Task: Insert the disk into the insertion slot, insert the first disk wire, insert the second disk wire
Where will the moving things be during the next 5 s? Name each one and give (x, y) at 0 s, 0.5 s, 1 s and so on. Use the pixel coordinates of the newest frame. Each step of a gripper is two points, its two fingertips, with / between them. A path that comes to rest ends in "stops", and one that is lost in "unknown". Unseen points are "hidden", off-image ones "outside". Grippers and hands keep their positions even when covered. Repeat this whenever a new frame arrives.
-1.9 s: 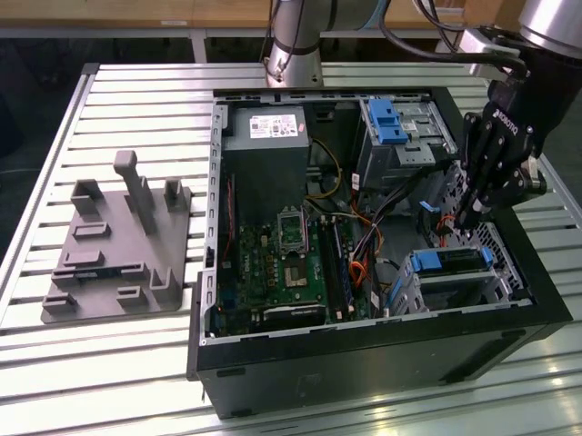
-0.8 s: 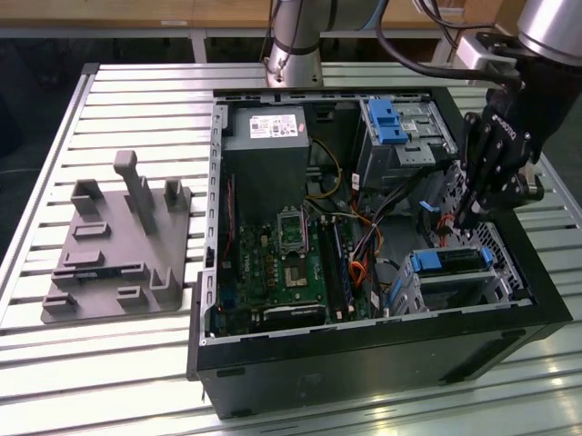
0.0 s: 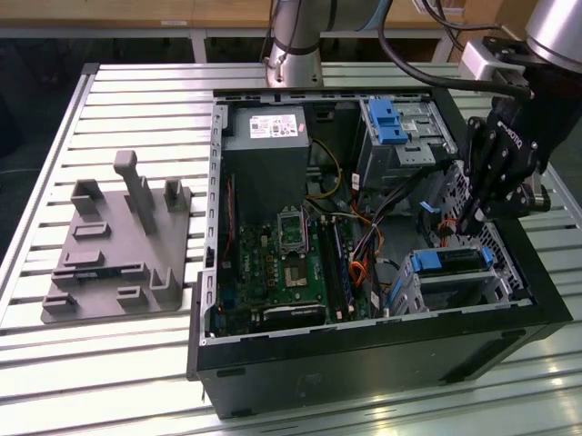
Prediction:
gripper: (469, 202)/(472, 206) (472, 203)/(475, 206) (474, 204)/(477, 207) (474, 204)/(477, 207) (473, 204)/(476, 208) (475, 207)/(477, 211) stops

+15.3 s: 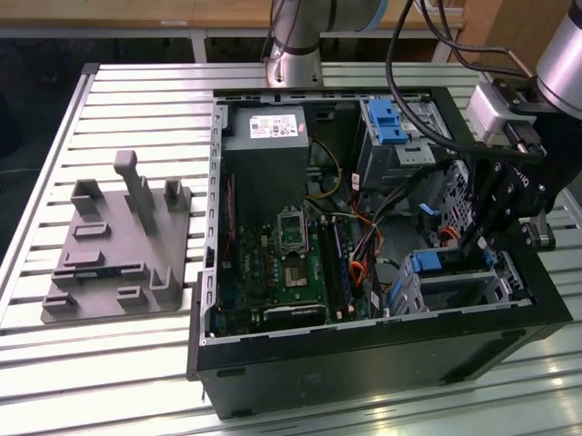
gripper: (474, 221)/(477, 224) (474, 221)/(477, 225) (474, 223)/(477, 227) (472, 221)/(478, 229) (476, 209)/(485, 221) (483, 197)/(493, 209) (484, 195)/(494, 207) (484, 194)/(494, 207) (484, 194)/(494, 206) (485, 194)/(494, 206) (479, 188)/(489, 200)

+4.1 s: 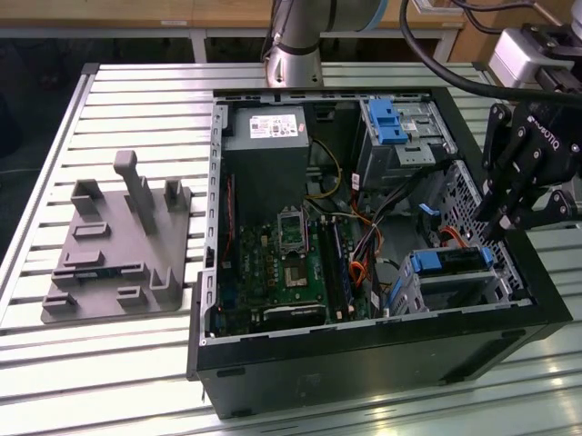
gripper: (484, 194)/(494, 206) (484, 194)/(494, 206) (478, 185)/(487, 197) (471, 178)/(480, 189) (466, 176)/(475, 187) (470, 176)/(479, 187) (464, 182)/(474, 192) (455, 183)/(464, 192) (444, 180)/(453, 189) (437, 185)/(446, 194) (436, 188)/(446, 197)

